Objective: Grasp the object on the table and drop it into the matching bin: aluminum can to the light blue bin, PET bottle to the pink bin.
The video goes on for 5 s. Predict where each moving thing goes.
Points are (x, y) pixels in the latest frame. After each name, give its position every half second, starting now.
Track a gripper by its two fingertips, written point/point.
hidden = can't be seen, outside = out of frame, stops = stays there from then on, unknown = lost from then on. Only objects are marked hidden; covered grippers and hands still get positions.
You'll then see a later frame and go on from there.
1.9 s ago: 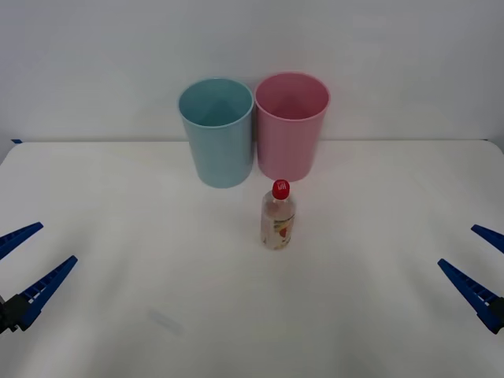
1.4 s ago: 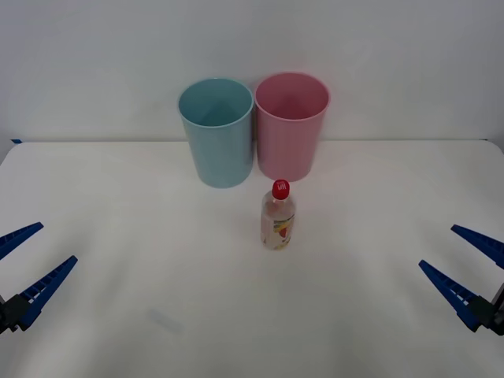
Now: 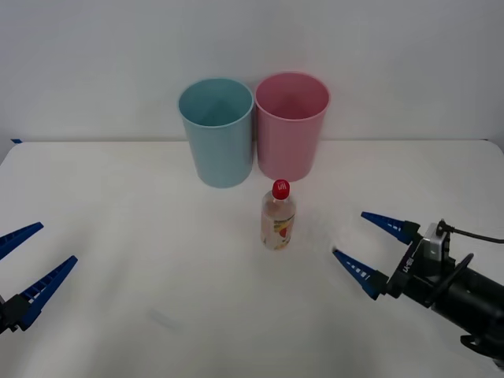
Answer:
clear PET bottle with red cap: (278, 217) (278, 217) (278, 217) (278, 217) (278, 217) (280, 216) (283, 214) (292, 202) (312, 174) (332, 137) (340, 94)
robot's right gripper: (335, 250)/(361, 217) (306, 242)/(334, 211) (284, 237)/(313, 207) (270, 233)/(301, 203) (258, 226)/(291, 198) (261, 221)/(285, 201) (269, 214)/(277, 207) (278, 203)/(287, 196) (293, 176)/(301, 170) (315, 134)/(324, 128) (325, 92)/(334, 86)

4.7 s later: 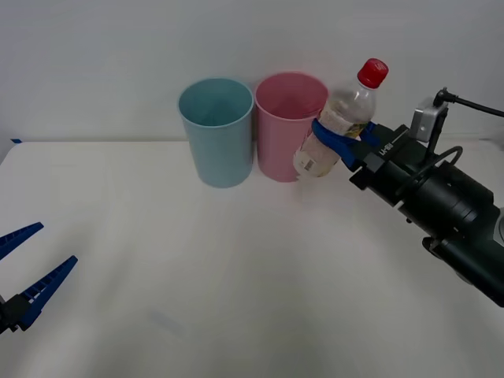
clear PET bottle with red cap: (339, 122) (340, 80) (324, 56) (307, 60) (301, 94) (294, 127) (291, 137) stops
robot's right gripper: (320, 120)/(329, 114) (323, 77)/(332, 72) (308, 53)/(317, 48) (290, 44)/(298, 39) (288, 43)/(296, 38) (277, 47)/(308, 31) (284, 60)/(319, 40) (303, 103)/(337, 78) (320, 139)/(355, 116) (350, 193)/(387, 159) (397, 244)/(435, 207)

